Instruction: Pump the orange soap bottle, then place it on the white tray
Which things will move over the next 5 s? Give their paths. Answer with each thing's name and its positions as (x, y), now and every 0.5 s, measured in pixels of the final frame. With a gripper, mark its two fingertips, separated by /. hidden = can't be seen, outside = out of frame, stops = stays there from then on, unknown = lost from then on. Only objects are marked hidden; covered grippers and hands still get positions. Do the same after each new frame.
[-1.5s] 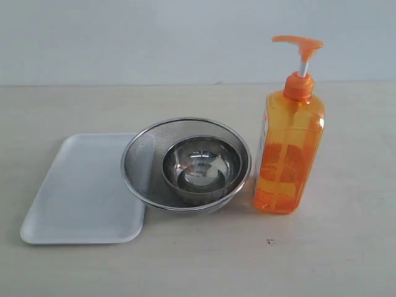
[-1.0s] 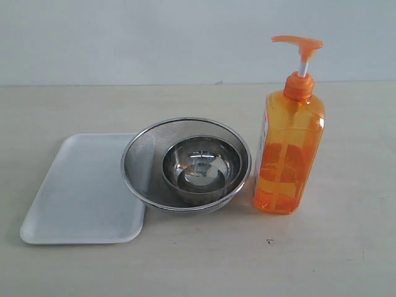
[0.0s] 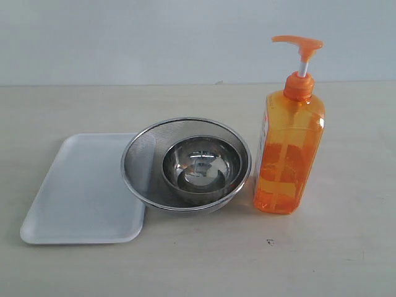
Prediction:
robot's right gripper: outside outside outside outside outside outside outside outside outside outside (389, 203)/(389, 203)

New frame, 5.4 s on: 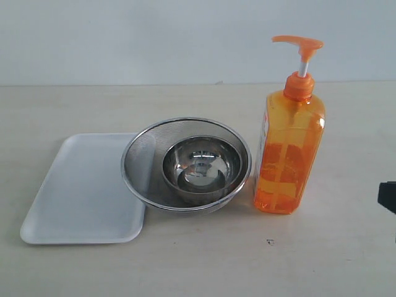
orange soap pump bottle: (290, 142) (290, 142) (290, 142) (290, 142) (290, 142) (289, 142) (286, 138) (283, 135) stops
robot's right gripper: (386, 184)/(386, 184) (353, 199)/(353, 199) (372, 183)/(372, 183) (334, 168)/(334, 168) (333, 167)/(333, 167) (282, 182)/(318, 169) (269, 161)/(305, 152) (270, 153)/(307, 148) (267, 145)/(301, 145) (269, 136)/(305, 137) (270, 129)/(306, 130)

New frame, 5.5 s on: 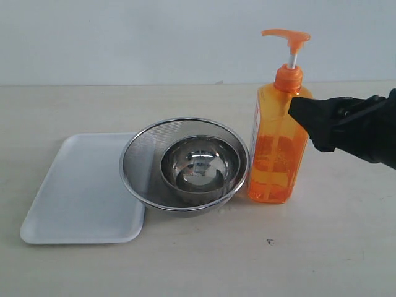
robot's right gripper: (293, 100)/(333, 100) (293, 84)/(333, 79) (289, 73)/(322, 67) (263, 71)/(299, 65) (262, 72)/(289, 67) (265, 72)/(288, 68) (267, 73)/(287, 69) (269, 79)/(288, 68) (269, 82)/(289, 72) (264, 77)/(284, 69) (274, 78)/(294, 69)

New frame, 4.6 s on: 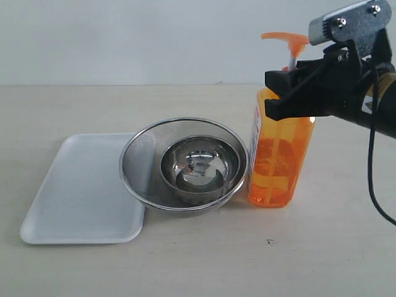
orange soap pump bottle: (282, 135) (285, 138) (290, 137) (296, 135) (295, 135) (290, 135) (289, 136) (293, 137) (301, 135) (306, 132) (299, 136)
robot's right gripper: (264, 77)/(283, 69) (271, 79)/(291, 69) (287, 72)/(308, 66) (286, 72)/(308, 66) (273, 80)/(293, 71) (264, 87)/(283, 75) (266, 86)/(286, 74) (269, 95)/(301, 79) (302, 77)/(340, 71) (312, 74)/(335, 72) (296, 82)/(318, 74)

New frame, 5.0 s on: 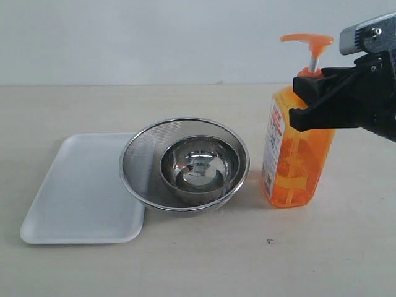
orange soap pump bottle: (299, 136) (292, 137) (289, 137) (289, 137) (290, 137) (290, 137) (290, 137) (290, 137) (290, 137) (290, 137) (287, 138)
robot's right gripper: (296, 82)/(318, 74) (280, 91)/(300, 78) (278, 91)/(298, 78) (276, 104)/(308, 84) (312, 87)/(368, 72) (285, 148)/(336, 133) (271, 166)/(333, 151) (265, 156)/(326, 143) (254, 144)/(313, 130) (249, 136)/(307, 123) (260, 132)/(300, 124)

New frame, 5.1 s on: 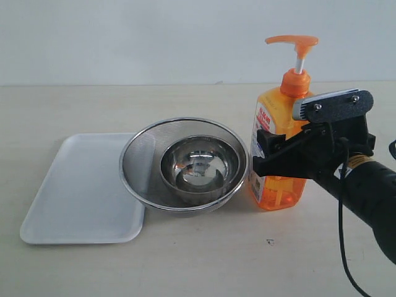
orange soap pump bottle: (286, 139) (286, 139) (287, 136) (286, 131) (281, 128) stops
robot's right gripper: (260, 133)/(299, 124) (261, 133)/(299, 124) (264, 134)/(302, 121) (263, 130)/(300, 112) (261, 134)/(296, 110) (262, 135)/(295, 111) stops

